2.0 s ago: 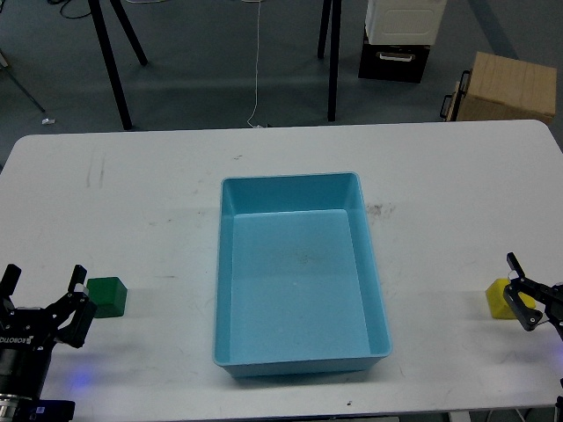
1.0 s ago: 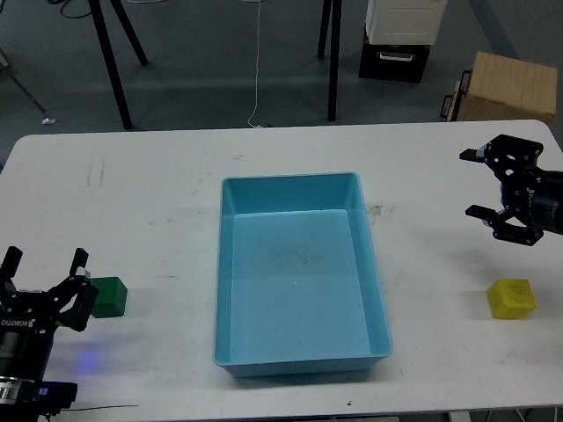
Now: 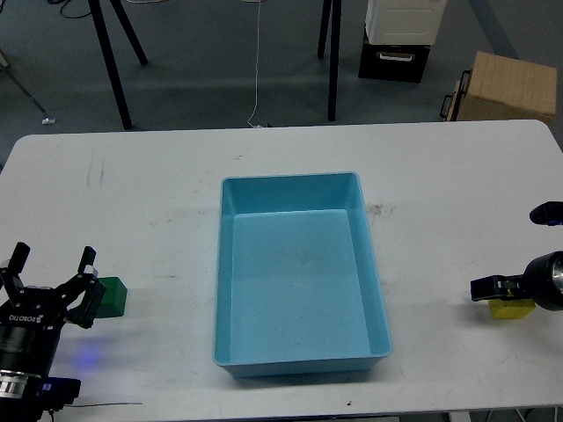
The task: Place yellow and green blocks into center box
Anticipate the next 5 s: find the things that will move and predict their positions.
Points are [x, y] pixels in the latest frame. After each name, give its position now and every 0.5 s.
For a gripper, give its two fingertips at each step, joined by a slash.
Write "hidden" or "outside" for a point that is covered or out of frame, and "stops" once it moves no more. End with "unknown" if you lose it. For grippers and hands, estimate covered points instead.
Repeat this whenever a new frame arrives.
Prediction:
yellow block: [511, 299] [487, 264] [399, 223] [311, 275] [288, 292] [281, 300] [275, 307] stops
robot's left gripper: [31, 244]/[92, 249] [34, 248]/[94, 253] [50, 248]/[110, 255] [50, 249]/[110, 256] [51, 248]/[110, 255] [54, 245]/[113, 254] [54, 242]/[114, 251] [53, 243]/[113, 251] outside/[64, 244] outside outside/[13, 37]
robot's right gripper: [478, 292]/[520, 294] [489, 284]/[489, 284] [372, 203]/[372, 203] [294, 265]/[315, 267] [278, 257]/[319, 261] [284, 91]/[303, 142] [531, 32]/[472, 69] outside/[514, 197] [556, 214]/[498, 226] [560, 214]/[502, 226] [552, 217]/[495, 229]

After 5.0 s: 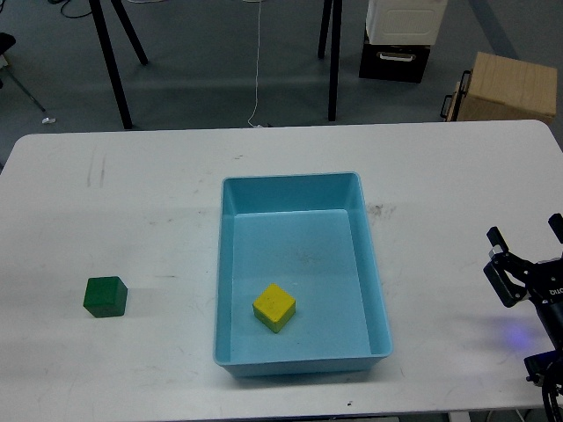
green block: [106, 297] [106, 297] [106, 297] [106, 297] [106, 297] [93, 294] [79, 288] [197, 192] [247, 221] [284, 272] [325, 301]
robot's left gripper: outside/[6, 40] [178, 89]/[136, 111] [171, 212]/[124, 210] [141, 249]/[94, 247] [127, 269]/[80, 269] [111, 297]/[73, 297] [77, 269]/[77, 269] [193, 175]/[193, 175] [297, 236]/[294, 235] [300, 275]/[274, 260] [312, 273]/[271, 251]
robot's right gripper: [552, 217]/[495, 228] [556, 219]/[498, 231] [558, 237]/[502, 247] [539, 244]/[486, 256] [540, 245]/[486, 257] [539, 247]/[486, 258] [539, 248]/[486, 259] [539, 246]/[486, 258] [540, 253]/[487, 265] [541, 261]/[488, 272] [541, 265]/[489, 276]

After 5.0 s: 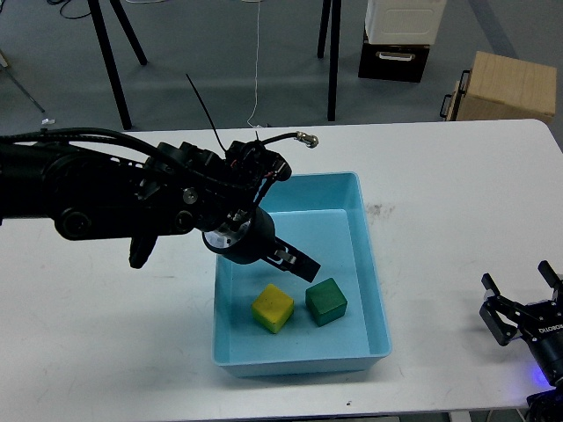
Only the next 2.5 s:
robot's left gripper: [311, 270]/[270, 249] outside/[282, 18] outside outside/[0, 120] [17, 229]/[90, 242] unknown
robot's right gripper: [541, 265]/[489, 276] [537, 214]/[481, 229] [550, 186]/[492, 202] [546, 207]/[488, 222] [560, 253]/[500, 265] unknown

